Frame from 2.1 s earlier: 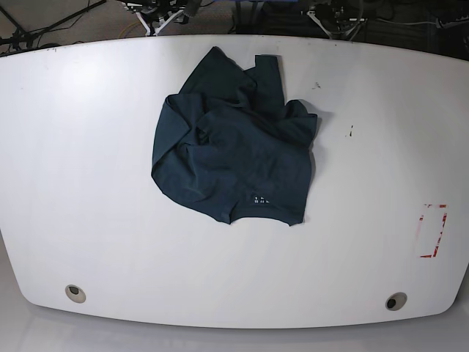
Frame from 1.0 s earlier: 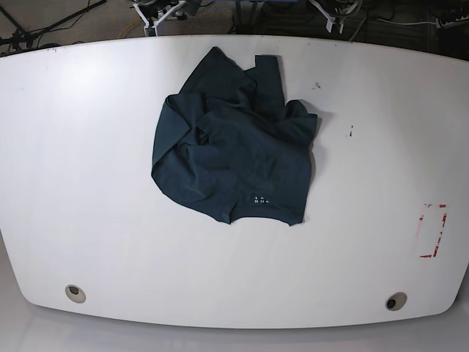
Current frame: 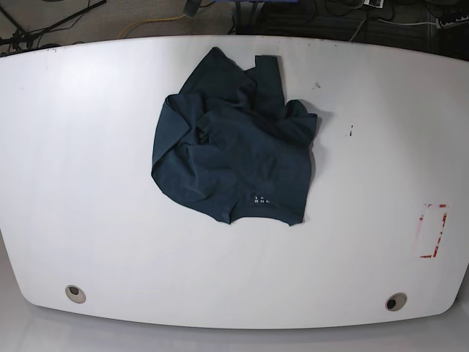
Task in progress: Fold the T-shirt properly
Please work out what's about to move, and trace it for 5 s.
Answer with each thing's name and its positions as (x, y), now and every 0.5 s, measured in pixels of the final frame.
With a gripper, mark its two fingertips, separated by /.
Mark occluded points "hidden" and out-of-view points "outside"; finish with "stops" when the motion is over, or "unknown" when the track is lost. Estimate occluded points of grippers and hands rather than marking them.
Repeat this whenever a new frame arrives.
dark blue T-shirt: (236, 145) (236, 145) (236, 145) (236, 145) (236, 145) (236, 145) (236, 145) (238, 140) (242, 135) stops
robot's left gripper: (368, 4)/outside (366, 6)/outside (370, 37)/(337, 28) (344, 68)/(311, 55) (297, 86)/(268, 66) (289, 91)/(261, 72) (271, 81)/(252, 66) (270, 68)/(268, 67) (289, 68)/(287, 67) (291, 69)/(290, 68) (292, 71)/(291, 70)
robot's right gripper: outside outside (134, 42)/(114, 42) (138, 88)/(117, 89) (140, 111)/(119, 114) (138, 119)/(117, 121) (139, 128)/(118, 130) (159, 170)/(139, 173) (199, 189)/(181, 192) (184, 189)/(164, 192) (199, 187)/(180, 190)

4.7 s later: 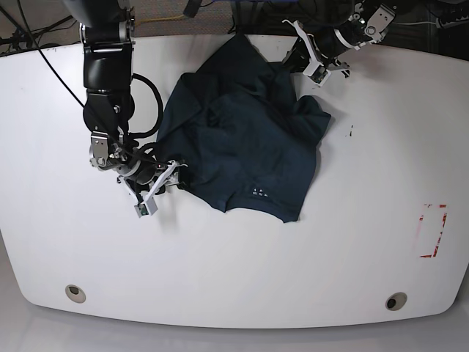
dark blue T-shirt: (243, 135) (245, 135) (249, 138) (248, 162) (255, 197) (300, 219) (286, 209) (267, 190) (256, 168) (254, 157) (253, 146)
robot's left gripper: (291, 70)/(290, 69) (297, 75)/(296, 74) (320, 92)/(318, 92) (364, 126)/(362, 126) (402, 170)/(401, 169) (458, 207)/(457, 207) (458, 200)/(457, 199) (428, 139)/(427, 139) (431, 97)/(429, 97) (444, 92)/(443, 91) (443, 91)/(442, 91)
robot's right gripper: (186, 188)/(165, 192) (203, 188)/(186, 189) (185, 187)/(184, 187) (153, 238)/(152, 238) (131, 287)/(130, 288) (107, 333)/(106, 333) (103, 283)/(102, 283) (106, 209)/(105, 209) (109, 161)/(108, 161) (112, 143)/(105, 144) (156, 147)/(132, 153)

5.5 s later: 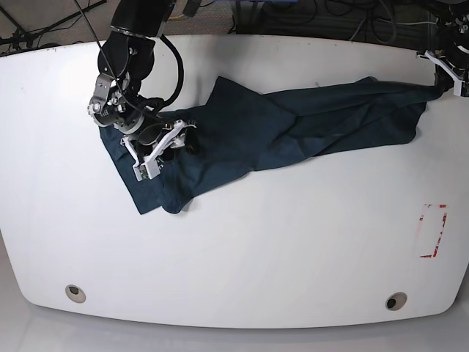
dark blue T-shirt: (251, 135) (251, 135) (251, 135) (251, 136) (231, 144) (210, 162) (218, 214) (269, 283) (270, 280) (249, 246) (243, 212)
robot's left gripper: (443, 91)/(442, 91) (443, 91)/(442, 91) (439, 91)/(438, 91) (439, 92)/(438, 92) (413, 139)/(412, 138) (383, 194)/(382, 193) (400, 263)/(398, 263) (446, 326)/(445, 326) outside (444, 267)/(442, 266) (435, 176)/(434, 175)
robot's right gripper: (195, 155)/(173, 159) (196, 158)/(177, 159) (206, 180)/(188, 180) (199, 183)/(197, 183) (150, 187)/(148, 187) (122, 222)/(121, 223) (115, 294)/(113, 294) outside outside (100, 282)/(98, 282) (101, 194)/(100, 194)

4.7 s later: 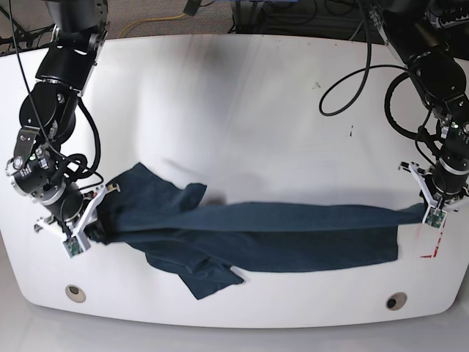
dark blue T-shirt: (241, 232) (245, 198) (249, 165) (248, 179) (248, 184) (248, 185) (248, 185) (248, 185) (248, 185) (249, 187) (249, 189)
robot's left gripper: (437, 225)/(436, 224) (433, 150)/(431, 150) (429, 112)/(428, 112) (435, 144)/(434, 143) (432, 163)/(430, 163) (419, 170)/(398, 162) (425, 173)/(399, 165) (426, 162)/(400, 154) (429, 161)/(403, 153) (429, 160)/(404, 153) (431, 158)/(406, 150)
robot's right gripper: (102, 242)/(100, 243) (102, 164)/(101, 164) (116, 109)/(114, 109) (120, 136)/(118, 137) (124, 157)/(123, 157) (122, 155)/(99, 157) (135, 112)/(113, 113) (156, 105)/(137, 105) (169, 100)/(168, 100) (149, 134)/(148, 134) (146, 168)/(144, 168)

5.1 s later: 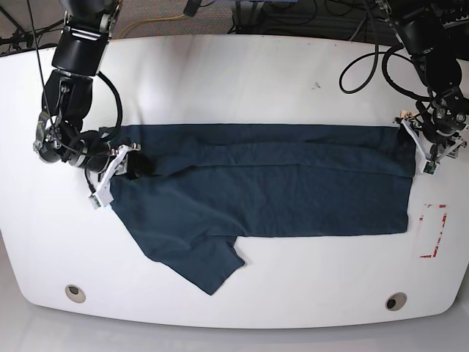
dark blue T-shirt: (249, 189) (249, 189) (249, 189) (249, 189) (248, 189) (249, 189) (249, 189) (250, 184) (247, 158) (245, 136) (245, 133)
robot's left gripper: (431, 158)/(405, 150) (431, 159)/(406, 151) (426, 167)/(400, 159) (427, 164)/(401, 157) (431, 164)/(405, 158) (436, 165)/(411, 161) (424, 164)/(398, 161) (409, 158)/(407, 158) (414, 121)/(413, 120) (429, 110)/(410, 104) (436, 125)/(413, 119)
robot's right gripper: (149, 173)/(143, 174) (129, 167)/(106, 175) (147, 143)/(128, 150) (174, 198)/(157, 202) (140, 194)/(122, 201) (115, 147)/(97, 152) (124, 142)/(106, 147) (116, 143)/(113, 144) (99, 106)/(97, 106) (104, 79)/(92, 82) (101, 104)/(76, 110)

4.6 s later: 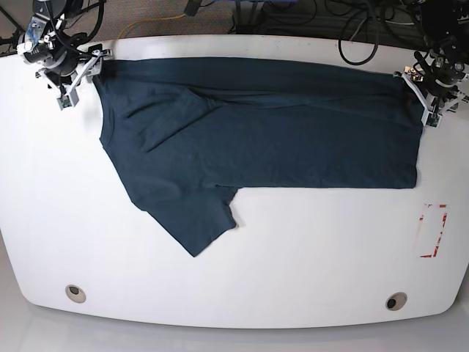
dark blue T-shirt: (245, 133) (245, 133) (246, 133) (246, 133) (246, 133) (246, 133) (246, 133) (249, 134) (257, 134) (265, 125) (267, 110)
robot's left gripper: (431, 111)/(410, 104) (439, 129)/(416, 123) (437, 163)/(414, 158) (438, 168)/(416, 165) (434, 163)/(412, 160) (436, 178)/(405, 178) (416, 184)/(387, 185) (405, 185)/(401, 185) (417, 192)/(416, 192) (419, 175)/(417, 175) (414, 154)/(413, 153)
robot's right gripper: (103, 79)/(84, 83) (100, 115)/(76, 120) (111, 168)/(88, 171) (131, 209)/(112, 209) (150, 209)/(131, 209) (167, 207)/(161, 208) (165, 207)/(164, 207) (164, 206)/(164, 206) (161, 212)/(161, 212) (136, 178)/(135, 179) (143, 126)/(143, 126)

